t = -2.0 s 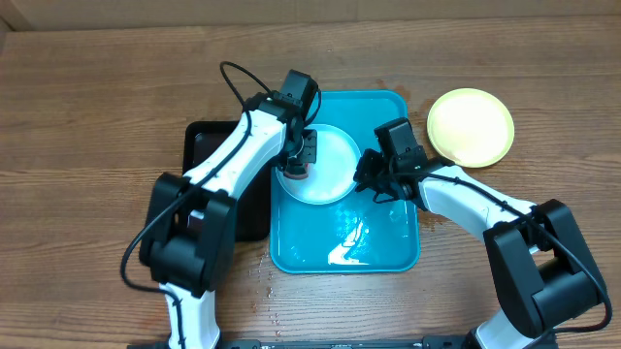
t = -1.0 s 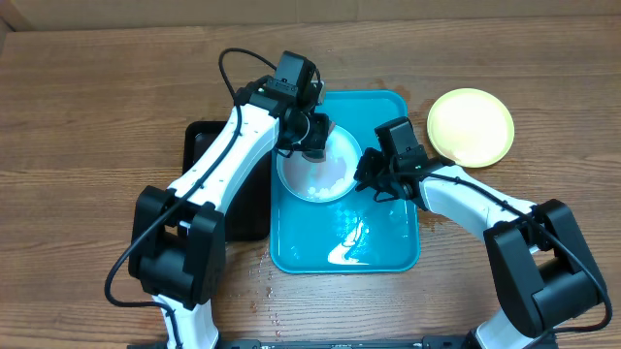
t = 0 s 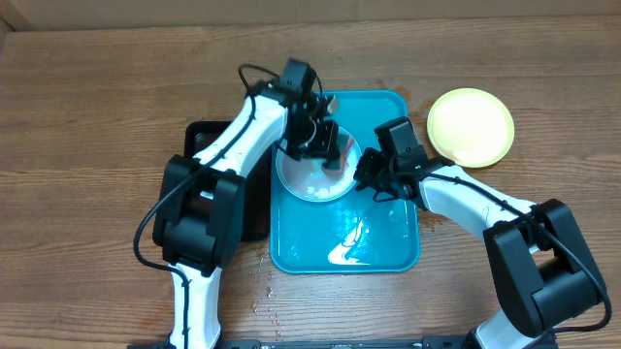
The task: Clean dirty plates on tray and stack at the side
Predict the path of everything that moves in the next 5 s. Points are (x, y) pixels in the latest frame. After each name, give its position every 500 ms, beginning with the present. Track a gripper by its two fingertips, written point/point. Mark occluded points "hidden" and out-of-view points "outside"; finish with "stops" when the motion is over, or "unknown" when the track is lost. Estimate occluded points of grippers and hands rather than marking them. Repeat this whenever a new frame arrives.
light blue plate: (318, 162) (318, 162) (318, 162) (318, 162) (318, 162) (318, 161) (324, 153) (327, 145) (325, 138) (323, 132) (303, 134)
green and red sponge: (337, 155) (311, 148) (319, 163) (315, 145) (239, 160) (228, 180) (232, 185) (235, 186) (232, 191) (228, 197) (227, 197)
robot's left gripper: (336, 156)/(337, 156) (313, 143)/(313, 143) (323, 162)/(323, 162) (311, 141)/(311, 141) (236, 154)/(236, 154) (221, 186)/(221, 186) (234, 182)/(234, 182) (228, 179)/(229, 179) (210, 186)/(211, 186) (214, 197)/(233, 191) (190, 150)/(214, 139)
robot's right gripper: (362, 171)/(362, 171) (361, 170)/(362, 170) (361, 170)/(362, 170) (356, 168)/(366, 172) (359, 164)/(370, 169) (358, 168)/(363, 170) (357, 167)/(357, 167) (367, 168)/(367, 168) (376, 150)/(377, 150) (372, 138)/(372, 138) (358, 140)/(358, 140)

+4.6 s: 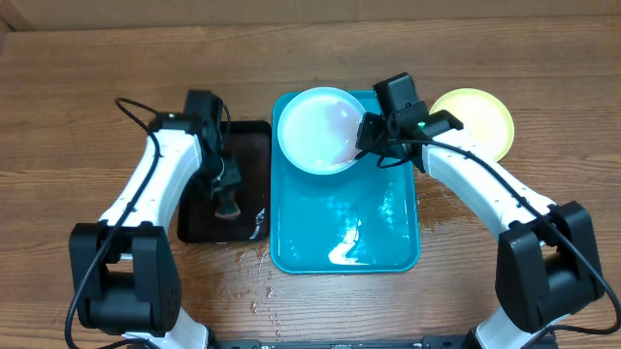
light blue plate: (322, 131) (298, 134) (279, 132) (276, 117) (278, 116) (271, 123) (255, 127) (238, 118) (234, 99) (220, 84) (214, 78)
robot's left gripper: (212, 193)/(234, 187) (181, 145)/(205, 133) (140, 165)/(187, 136) (136, 166)/(184, 138) stops
robot's right gripper: (369, 138)/(369, 138) (352, 140)/(352, 140) (326, 135)/(326, 135) (325, 116)/(325, 116) (328, 118)/(328, 118) (320, 123)/(320, 123) (306, 124)/(306, 124) (289, 111)/(289, 111) (282, 92)/(282, 92) (264, 88)/(265, 88) (264, 83)/(264, 83)

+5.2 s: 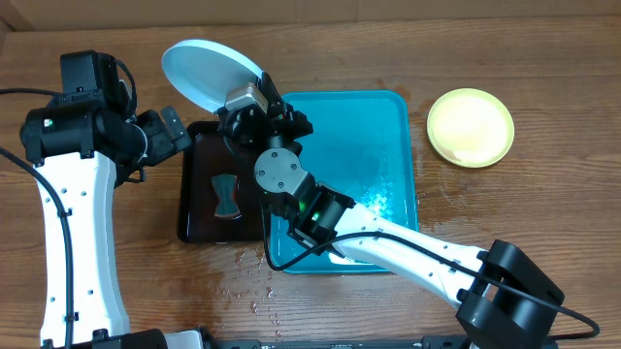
light blue plate: (214, 78) (248, 111) (292, 106) (442, 91) (491, 101) (471, 126) stops
robot's right gripper: (264, 85)/(264, 85) (305, 116)/(306, 116) (355, 105)/(355, 105) (510, 101)/(510, 101) (523, 137)/(523, 137) (498, 129)/(530, 157) (463, 132)/(497, 159) stops

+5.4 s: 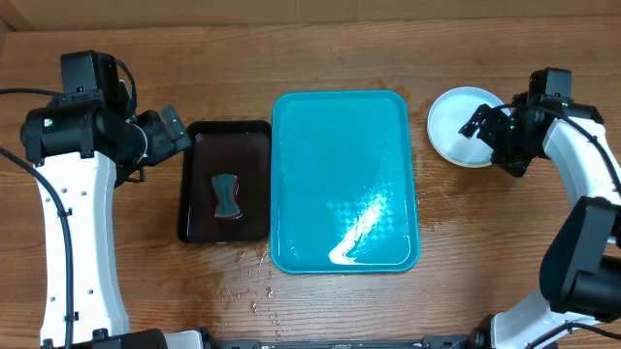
robot's right gripper: (461, 132)/(495, 158) (455, 95)/(485, 117) (458, 46)/(484, 49) (449, 46)/(483, 43) (419, 50)/(457, 48) (388, 60)/(428, 54) (407, 67)/(456, 64) (498, 157)/(572, 135) (492, 202)/(559, 188) (475, 201)/(536, 184) (442, 198)/(491, 191)

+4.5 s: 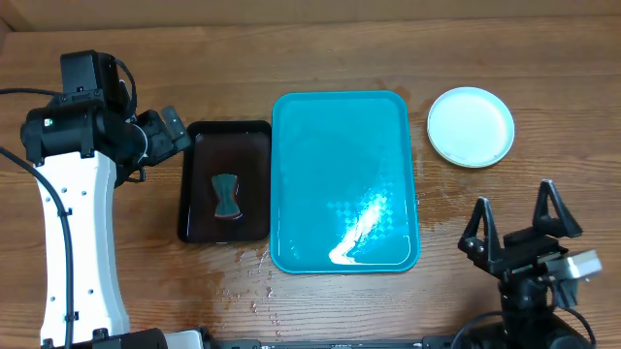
robot's left gripper: (135, 166)/(183, 138) (135, 166)/(183, 138) (135, 166)/(183, 138) (135, 166)/(183, 138) (135, 166)/(183, 138) (135, 166)/(183, 138) (131, 162)/(180, 133) (69, 180)/(133, 147) (64, 279)/(132, 250) (83, 267)/(143, 245) (82, 207)/(147, 205)
robot's right gripper: (475, 201)/(536, 184) (442, 198)/(491, 191) (439, 202)/(488, 195) stops

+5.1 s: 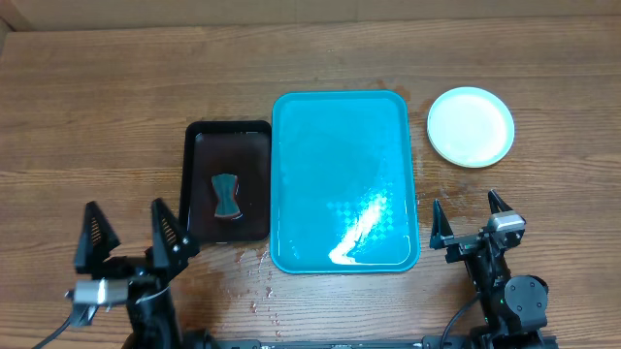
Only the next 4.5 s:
robot's left gripper: (94, 202)/(155, 198) (133, 199)/(183, 189) (154, 214)/(199, 200) (156, 212)/(205, 201) stops

